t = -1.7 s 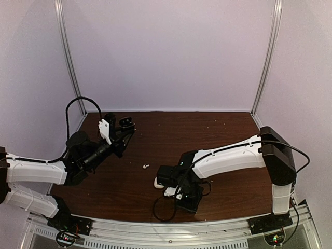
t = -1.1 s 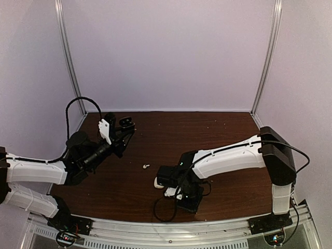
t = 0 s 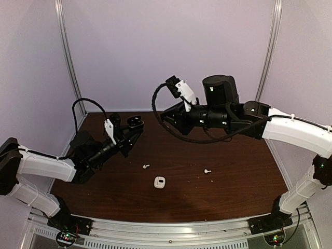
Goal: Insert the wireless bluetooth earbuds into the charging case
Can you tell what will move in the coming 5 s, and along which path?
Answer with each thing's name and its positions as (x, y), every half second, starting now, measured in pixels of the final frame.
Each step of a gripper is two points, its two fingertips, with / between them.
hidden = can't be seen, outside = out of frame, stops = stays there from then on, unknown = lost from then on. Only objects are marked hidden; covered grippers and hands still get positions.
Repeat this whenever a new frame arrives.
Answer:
black charging case: (135, 122) (140, 122) (141, 123) (140, 123) (140, 123) (139, 123) (139, 123) (139, 123) (140, 123) (143, 127) (147, 130)
black earbud: (160, 116) (149, 107) (136, 120) hidden hidden hidden hidden hidden hidden hidden hidden
robot's left gripper: (138, 126)/(142, 129) (143, 125)/(146, 130) (145, 125)/(148, 129) (145, 125)/(148, 129) (145, 124)/(148, 129) (145, 124)/(148, 128) (145, 124)/(148, 128) (144, 124)/(148, 128) (145, 124)/(148, 129) (148, 129)/(150, 134) (153, 134)/(154, 140)
robot's right gripper: (161, 116)/(164, 114) (148, 108)/(151, 106) (137, 120)/(140, 118) (138, 118)/(141, 116) (137, 120)/(140, 118) (135, 121)/(139, 118) (135, 122)/(140, 118) (132, 126)/(141, 119) (134, 119)/(144, 110) (151, 107)/(159, 98) (151, 130)/(157, 116)

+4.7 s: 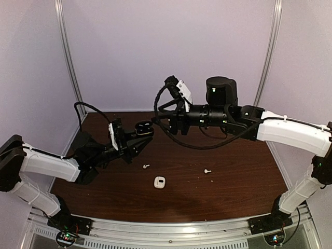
black charging case: (144, 129) (148, 130) (150, 132) (151, 133) (142, 123) (137, 124) (140, 132) (143, 134) (146, 134) stops
robot's left gripper: (149, 132)/(151, 137) (154, 134)/(156, 140) (156, 134)/(157, 139) (157, 136)/(157, 141) (145, 123)/(147, 126) (139, 124)/(141, 124) (141, 138)/(144, 137) (141, 137)/(146, 136) (134, 136)/(144, 134) (127, 129)/(142, 131) (137, 160)/(150, 172)
robot's right gripper: (151, 120)/(158, 110) (151, 132)/(156, 118) (152, 138)/(153, 126) (154, 141)/(154, 129) (171, 123)/(177, 111) (192, 70)/(199, 77) (199, 51)/(200, 65) (205, 51)/(204, 64) (207, 51)/(205, 65) (203, 77)/(206, 85) (198, 107)/(204, 108)

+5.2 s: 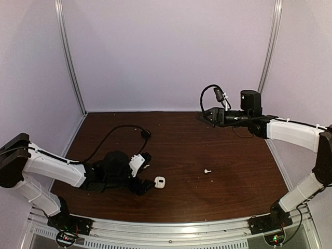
white charging case: (160, 182) (160, 182) (161, 182) (162, 180) (165, 169) (167, 162) (167, 160) (167, 159) (170, 154) (174, 148) (176, 147)
robot's left gripper: (142, 170)/(155, 184) (153, 182)/(162, 193) (161, 180)/(168, 189) (157, 178)/(163, 186) (161, 159)/(167, 168) (163, 155)/(169, 165) (164, 151)/(170, 162) (164, 151)/(170, 162) (156, 141)/(168, 159) (160, 138)/(167, 151) (169, 143)/(174, 152)
robot's right gripper: (196, 117)/(203, 117) (197, 120)/(204, 120) (196, 122)/(204, 122) (197, 130)/(204, 130) (187, 151)/(190, 151) (174, 158)/(176, 158) (168, 159)/(169, 159) (167, 160)/(168, 160) (171, 156)/(172, 155) (177, 152)/(177, 150) (177, 153)/(178, 150)

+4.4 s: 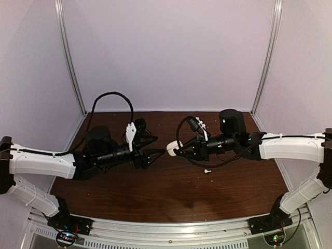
white charging case: (174, 148) (176, 147) (177, 150) (177, 153) (178, 153) (177, 155) (177, 155) (197, 135) (213, 123) (217, 120) (218, 120)
robot's left gripper: (157, 139)/(165, 151) (169, 144)/(173, 152) (170, 141)/(173, 148) (168, 138)/(171, 146) (174, 146)/(175, 154) (173, 145)/(174, 151) (168, 140)/(170, 147) (156, 127)/(161, 136) (193, 158)/(196, 168) (202, 166)/(205, 176) (207, 168)/(209, 176)
robot's right gripper: (176, 153)/(177, 151) (177, 154)/(177, 151) (178, 154)/(179, 151) (179, 158)/(180, 155) (179, 159)/(179, 156) (179, 161)/(179, 157) (179, 163)/(179, 160) (196, 143)/(197, 141) (215, 127)/(216, 126) (218, 126)/(218, 125) (219, 126)/(219, 125)

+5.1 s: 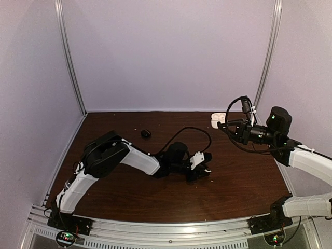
white charging case: (218, 120) (218, 121) (217, 123) (204, 130) (190, 140) (182, 147) (178, 150) (175, 151) stops
white earbud: (208, 171) (202, 174) (183, 161) (172, 151) (171, 142) (170, 147) (172, 149) (174, 150) (175, 151) hidden hidden
robot's left gripper: (207, 168)/(208, 175) (202, 173)/(202, 176) (182, 159)/(181, 162) (172, 152)/(169, 155) (171, 139)/(170, 142) (169, 147)/(169, 151) (170, 153)/(170, 156) (172, 149)/(172, 153) (174, 148)/(174, 152) (175, 151)/(175, 154) (177, 154)/(178, 156)
robot's right gripper: (219, 126)/(219, 125) (219, 127)/(219, 126) (218, 128)/(219, 126) (204, 136)/(205, 133) (190, 149)/(192, 145) (182, 156)/(183, 151) (176, 161)/(178, 155) (175, 159)/(177, 153) (175, 157)/(177, 151) (174, 159)/(176, 153) (175, 161)/(178, 156)

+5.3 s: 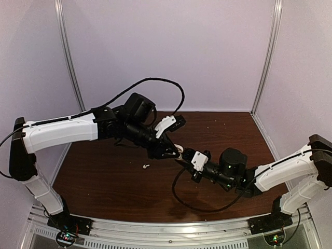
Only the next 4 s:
white charging case: (176, 152) (177, 151) (178, 148) (181, 144) (186, 139) (191, 136) stops
white earbud: (176, 154) (178, 153) (180, 151) (184, 145) (189, 140) (194, 136) (196, 136) stops
robot's left gripper: (177, 152)/(179, 156) (177, 152)/(180, 159) (167, 137)/(172, 146) (149, 125)/(158, 138) (139, 134)/(148, 143) (133, 158)/(141, 168) (136, 164)/(143, 173) (138, 167)/(144, 173) (141, 166)/(146, 170)
robot's right gripper: (175, 161)/(178, 155) (176, 161)/(179, 156) (175, 159)/(178, 154) (183, 148)/(186, 142) (189, 143)/(192, 138) (190, 144)/(192, 140) (191, 144)/(193, 139) stops

